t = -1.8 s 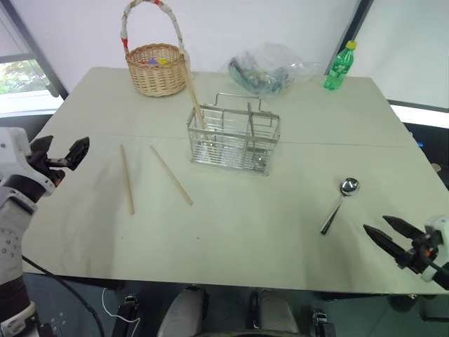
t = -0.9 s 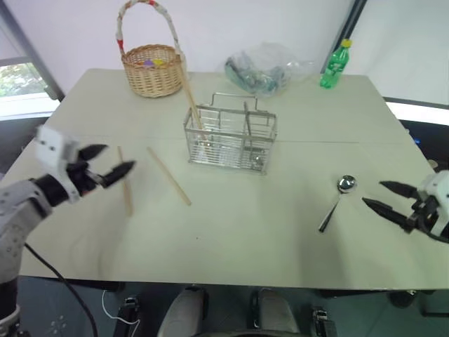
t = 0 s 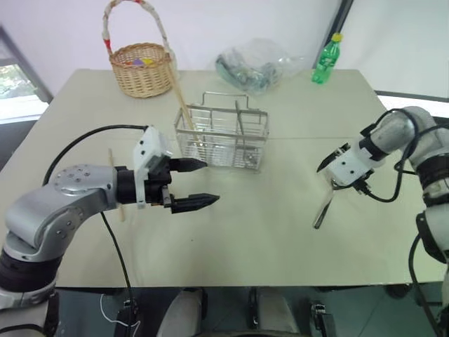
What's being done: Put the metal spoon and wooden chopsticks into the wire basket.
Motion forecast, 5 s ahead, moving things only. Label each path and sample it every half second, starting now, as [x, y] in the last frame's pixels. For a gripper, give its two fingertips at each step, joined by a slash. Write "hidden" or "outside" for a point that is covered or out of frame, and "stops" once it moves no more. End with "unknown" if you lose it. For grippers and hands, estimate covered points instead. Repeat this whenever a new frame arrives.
metal spoon: [330, 199] [328, 197] [326, 197] [324, 198] [314, 195] [286, 173] [257, 151] [241, 138] [241, 138] [242, 138] [244, 138]
left gripper: [208, 164]/[220, 197] [203, 156]/[219, 188] [200, 147]/[218, 179] [200, 136]/[219, 169] [197, 129]/[217, 162] [191, 119]/[212, 151] [184, 109]/[207, 140] [167, 101]/[189, 128] [102, 96]/[120, 102] [83, 125]/[99, 125] [95, 139]/[108, 139]
right gripper: [333, 188]/[316, 172] [335, 190]/[317, 175] [335, 194]/[317, 180] [331, 198]/[319, 190] [316, 193]/[314, 188] [282, 159]/[289, 149] [247, 125]/[264, 110] [233, 115]/[252, 95] [259, 176]/[266, 141] [267, 204]/[273, 164] [267, 204]/[276, 166]

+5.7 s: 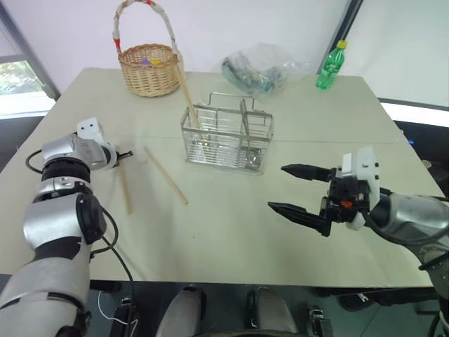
wooden chopstick: [123, 180] [102, 122] [170, 63] [193, 62] [198, 103] [201, 102] [199, 102] [201, 102] [203, 102] [206, 101] [202, 102]
wooden chopstick: [165, 176] [165, 176] [165, 176] [165, 176] [165, 176] [165, 176] [165, 176] [165, 176] [159, 173] [121, 38] [192, 56]
left gripper: [112, 159]/[121, 158] [83, 91]/[88, 90] [150, 6]/[155, 7] [190, 32]/[195, 33] [167, 34]/[201, 31] [98, 84]/[130, 85] [132, 145]/[160, 140] [142, 156]/[161, 150] [147, 151]/[152, 150] [93, 0]/[98, 0] [186, 0]/[191, 0]
right gripper: [267, 204]/[281, 168] [274, 199]/[288, 164] [272, 192]/[288, 160] [279, 185]/[300, 157] [278, 183]/[298, 154] [269, 184]/[288, 154] [266, 190]/[283, 161] [267, 190]/[286, 163] [269, 188]/[289, 161] stops

